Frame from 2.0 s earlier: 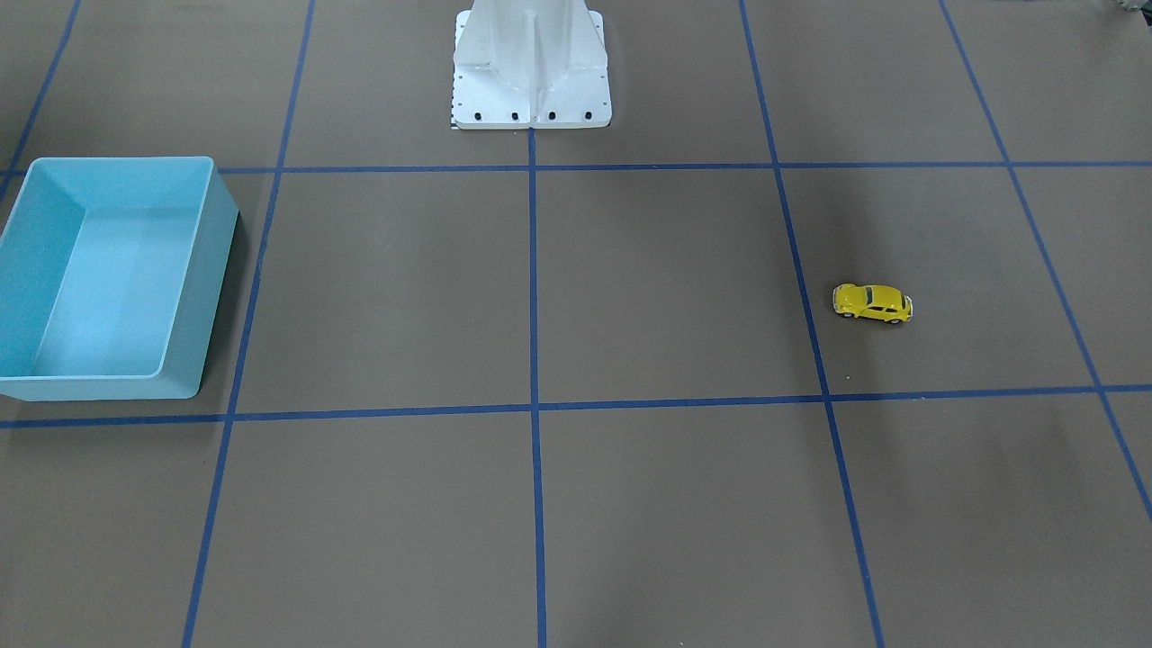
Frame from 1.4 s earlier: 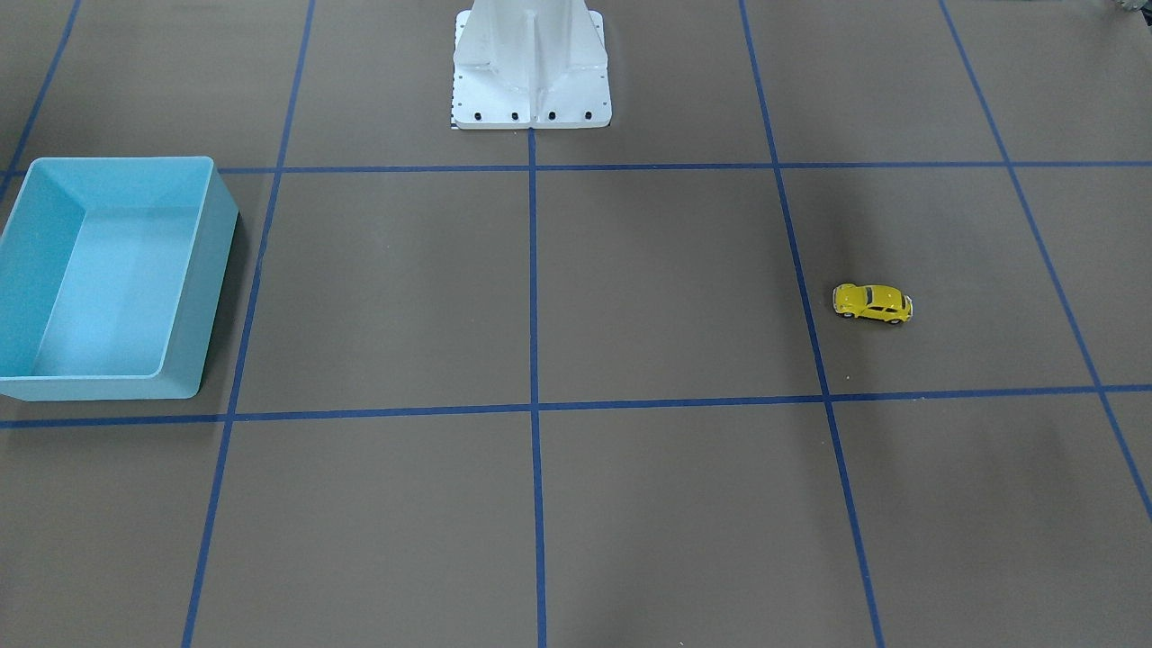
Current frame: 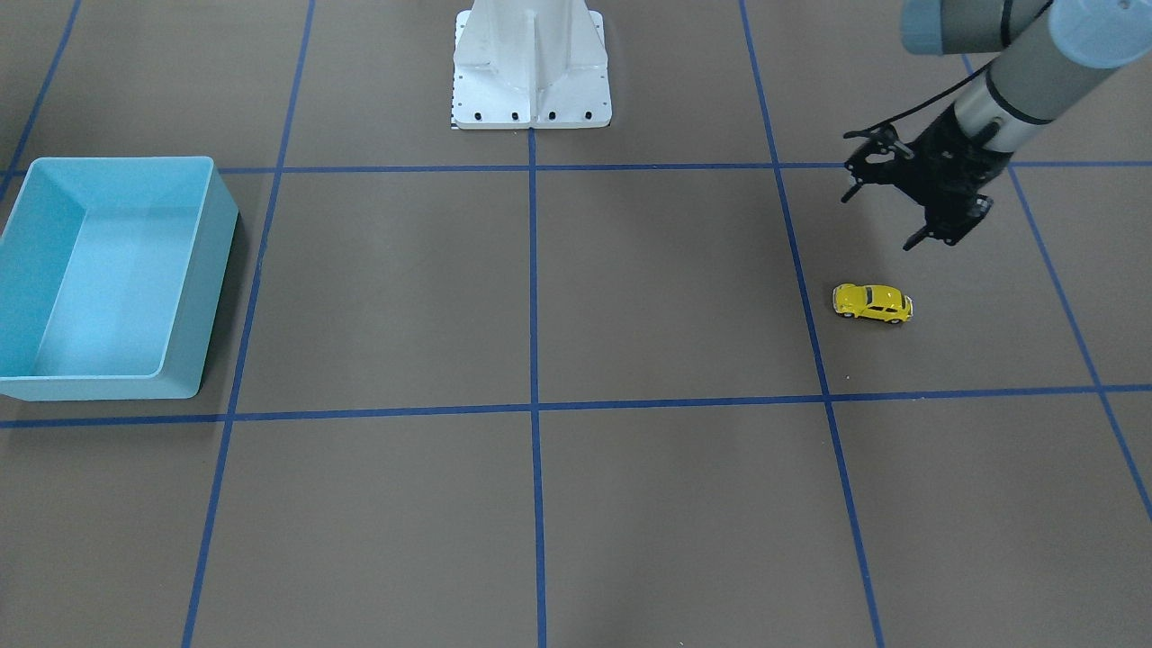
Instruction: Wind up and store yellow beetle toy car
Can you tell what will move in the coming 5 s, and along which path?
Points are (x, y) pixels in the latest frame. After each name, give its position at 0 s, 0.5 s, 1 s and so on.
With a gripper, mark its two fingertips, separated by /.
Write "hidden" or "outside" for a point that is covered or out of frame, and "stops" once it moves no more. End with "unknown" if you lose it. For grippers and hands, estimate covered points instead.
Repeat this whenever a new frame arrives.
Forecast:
robot's left gripper: (904, 246)/(847, 202) (828, 226)/(783, 177) (834, 248)/(808, 193) (845, 265)/(827, 210) (855, 282)/(842, 226) (872, 294)/(857, 238) (853, 303)/(846, 247) (845, 310)/(846, 254) (850, 309)/(853, 254) (860, 313)/(863, 259) (857, 316)/(859, 264)

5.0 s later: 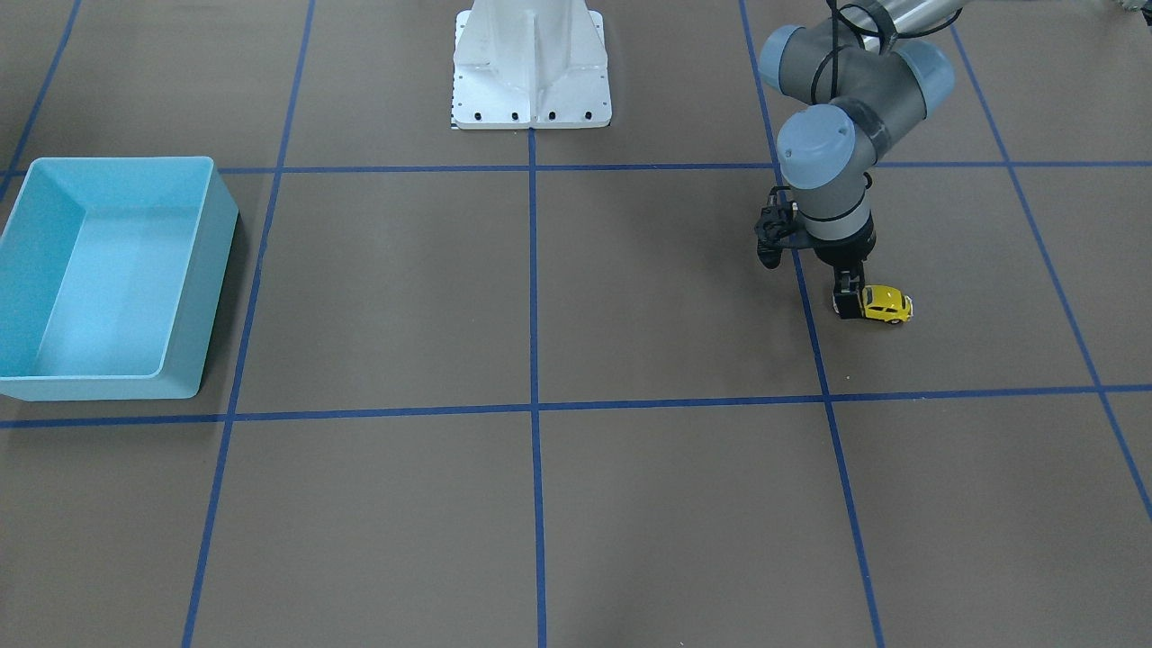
yellow beetle toy car: (873, 302) (873, 302) (873, 302) (873, 302) (873, 302) (874, 302) (877, 303) (883, 312) (893, 311) (905, 304) (914, 302)
robot's left gripper: (857, 316)/(858, 264) (856, 319)/(858, 269) (859, 321)/(860, 273) (860, 321)/(861, 276) (860, 322)/(861, 278) (861, 318)/(862, 284) (861, 318)/(862, 291) (871, 331)/(868, 304) (893, 326)/(887, 297) (901, 320)/(896, 291) (906, 319)/(901, 289)

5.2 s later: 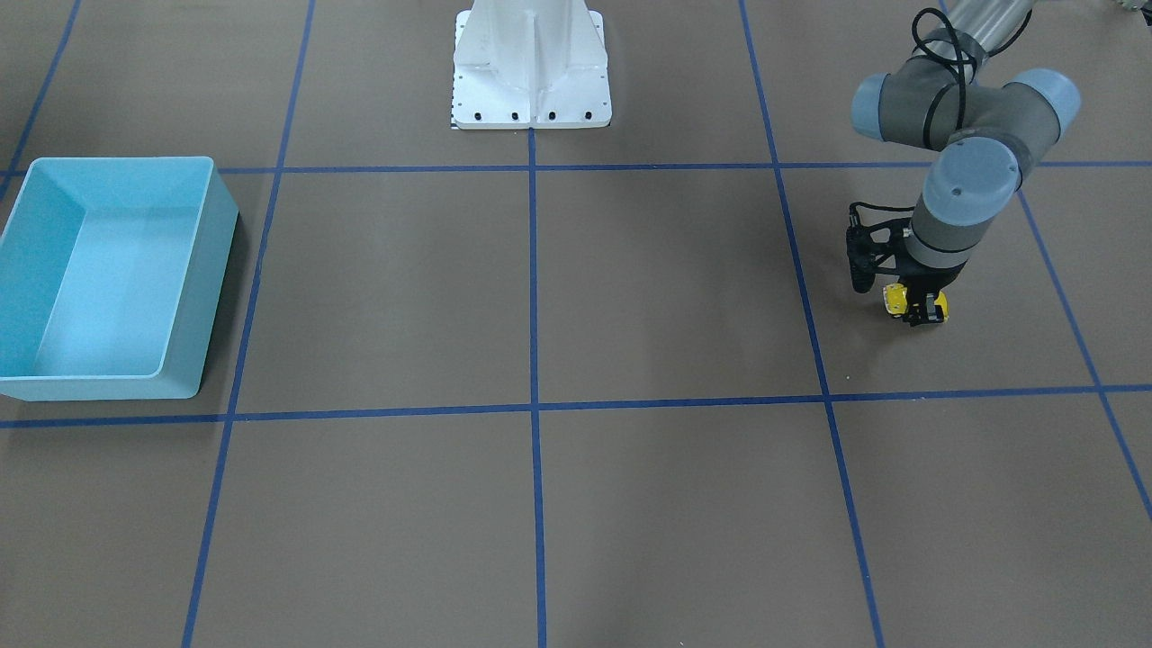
yellow beetle toy car: (916, 302) (922, 301) (928, 299) (935, 296) (943, 291) (951, 287) (959, 283) (966, 280) (974, 278) (981, 276) (990, 275)
robot's left gripper: (909, 319)/(904, 290) (914, 318)/(909, 289) (918, 315)/(914, 286) (929, 312)/(924, 283) (937, 306)/(933, 277) (941, 302)/(936, 274) (950, 301)/(945, 272) (957, 297)/(952, 268) (963, 296)/(958, 268) (970, 294)/(966, 266) (978, 293)/(974, 265)

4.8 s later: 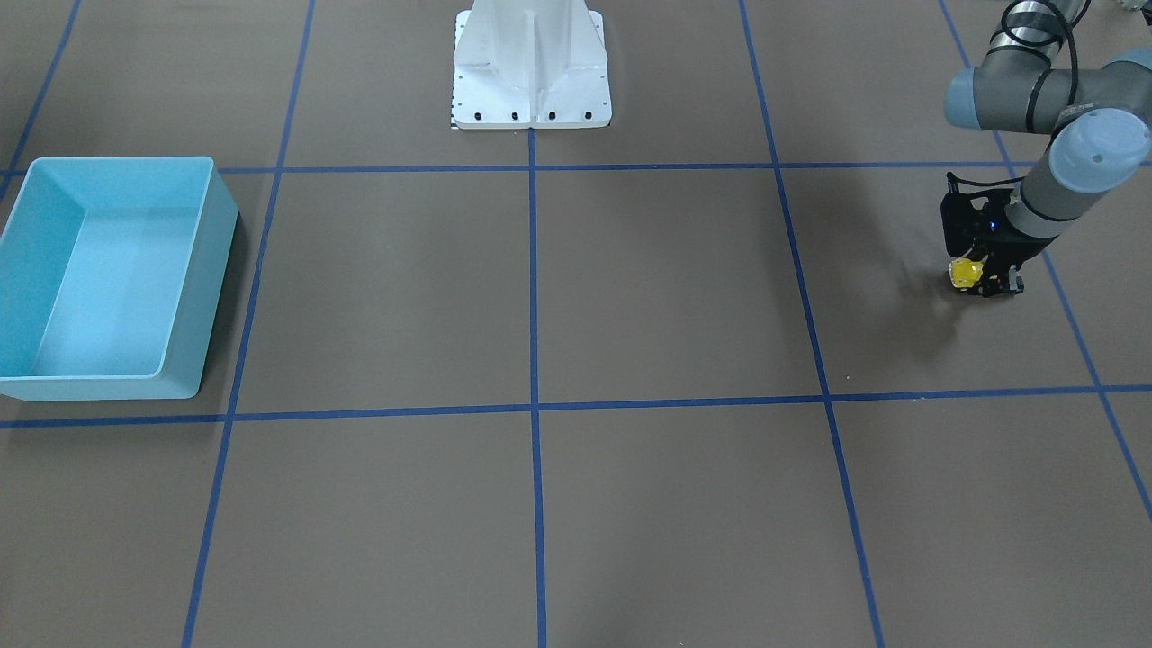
yellow beetle toy car: (985, 275) (996, 275) (1005, 275) (1012, 274) (1003, 272) (929, 261) (814, 244) (603, 210) (459, 187) (417, 182) (375, 176)
robot's left gripper: (974, 293)/(969, 265) (985, 293)/(980, 266) (993, 292)/(988, 265) (999, 291)/(994, 263) (1006, 291)/(1001, 264) (1012, 300)/(1006, 255) (1020, 303)/(1012, 252) (1024, 303)/(1016, 253) (1072, 308)/(1056, 257) outside/(1115, 265) outside/(1091, 280)

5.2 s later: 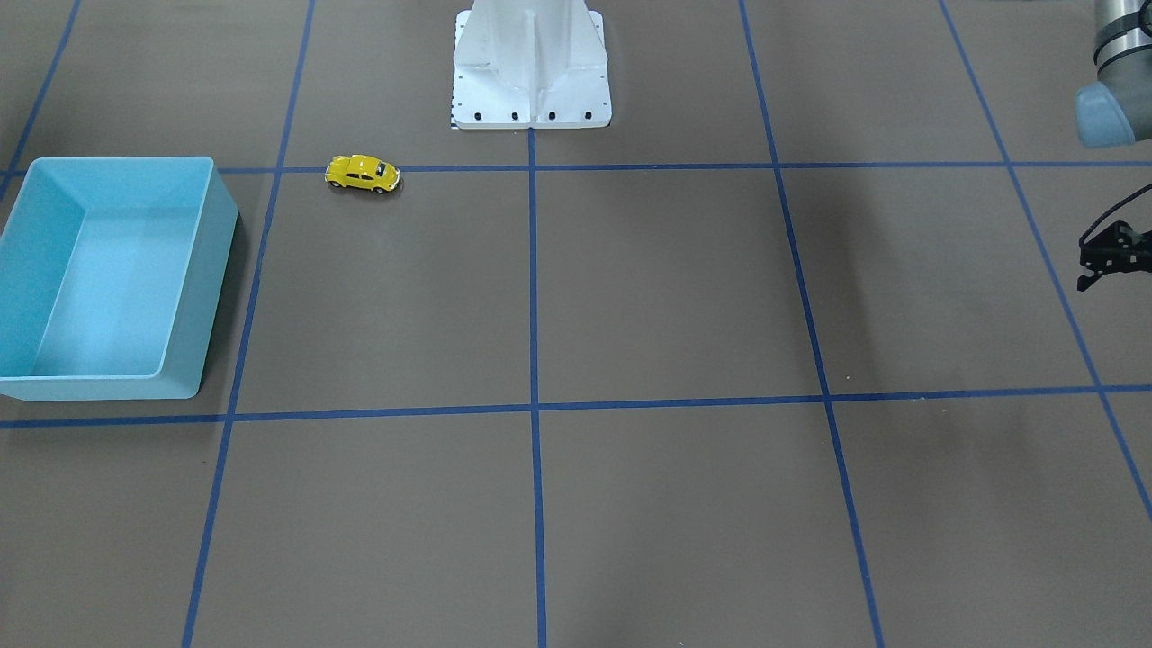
robot's left gripper: outside/(1084, 288) outside outside outside outside outside outside outside outside outside outside
robot's right gripper: outside outside (73, 257)/(3, 314) (164, 198)/(109, 263) (265, 144)/(220, 205) (336, 140)/(295, 190) (363, 130)/(330, 174) (362, 125)/(335, 166) (360, 141)/(332, 181) (373, 158)/(347, 196) (375, 162)/(354, 193)

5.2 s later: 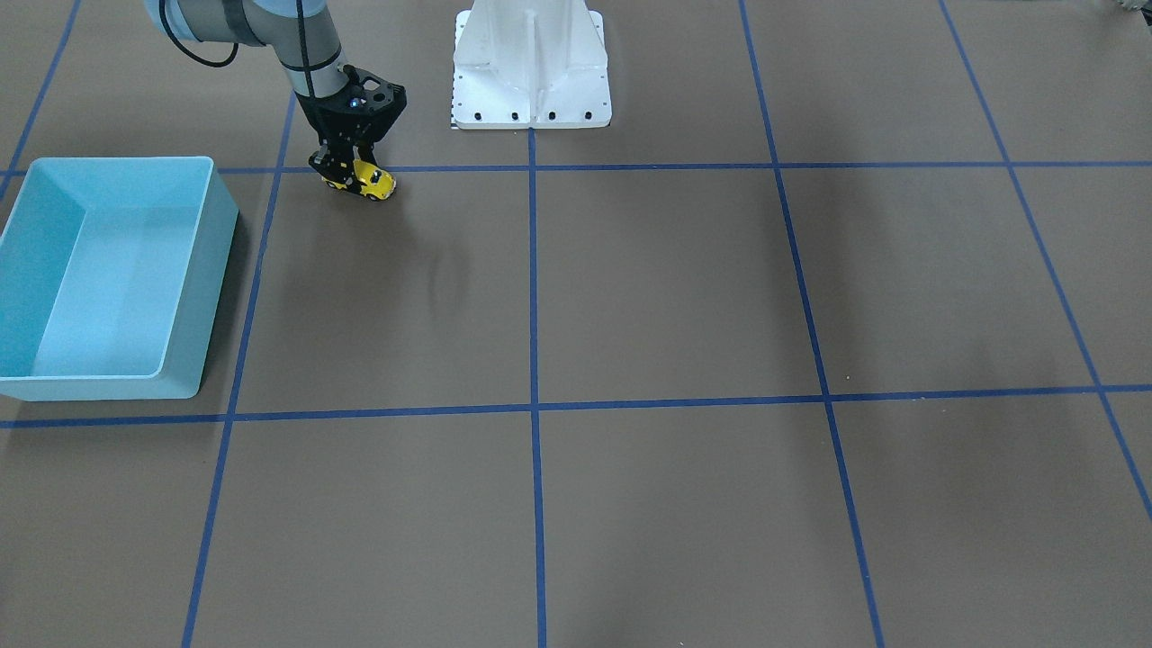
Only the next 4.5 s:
yellow beetle toy car: (360, 178) (304, 195) (248, 214) (189, 254) (130, 294) (119, 311) (133, 316) stops
robot's right gripper: (373, 167)/(356, 191) (344, 178)/(327, 199) (254, 203)/(229, 226) (138, 228)/(108, 252) (89, 258)/(56, 283) (90, 245)/(31, 291) outside outside outside outside

